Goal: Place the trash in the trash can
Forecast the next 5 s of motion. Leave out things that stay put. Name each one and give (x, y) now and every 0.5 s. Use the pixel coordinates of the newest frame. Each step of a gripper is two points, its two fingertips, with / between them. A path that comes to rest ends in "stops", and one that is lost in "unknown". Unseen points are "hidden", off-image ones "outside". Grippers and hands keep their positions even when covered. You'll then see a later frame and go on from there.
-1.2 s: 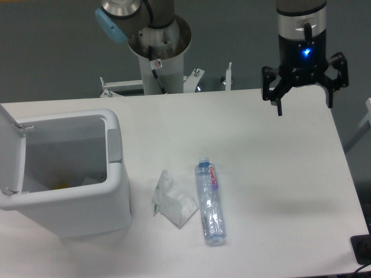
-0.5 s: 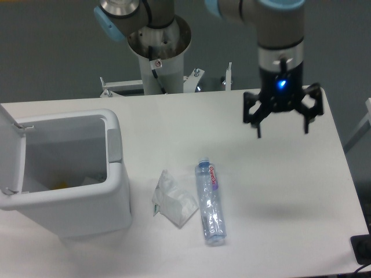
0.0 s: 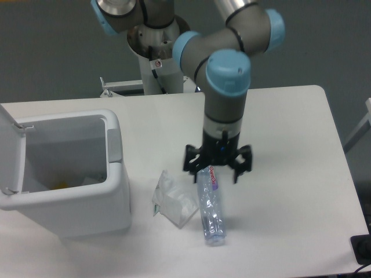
crumpled white plastic wrapper: (174, 200) (174, 200) (174, 200) (180, 207) (188, 211) (192, 194) (140, 150) (108, 160) (85, 177) (80, 180) (80, 180)
gripper: (236, 178)/(199, 178) (192, 205)/(160, 200) (187, 210)/(157, 206) (172, 209)/(170, 209) (167, 209)/(167, 209) (193, 207)/(193, 207) (128, 138)/(128, 138) (68, 138)/(63, 137) (80, 137)/(33, 120) (199, 164)/(155, 162) (251, 200)/(218, 209)

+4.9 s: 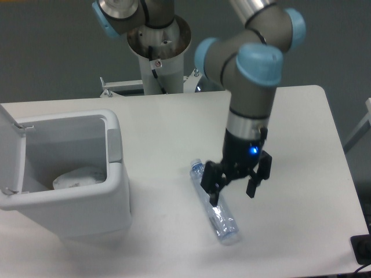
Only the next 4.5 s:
clear plastic water bottle: (214, 202) (214, 202) (214, 202) (214, 202) (215, 201) (218, 200) (229, 202) (200, 192) (115, 162) (60, 171)
gripper: (249, 197)/(216, 206) (251, 210)/(221, 219) (244, 218)/(214, 227) (240, 219)/(211, 227) (233, 221)/(213, 227) (234, 222)/(216, 227) (249, 224)/(228, 230) (265, 216)/(238, 224) (157, 182)/(119, 180) (69, 192)/(20, 182)

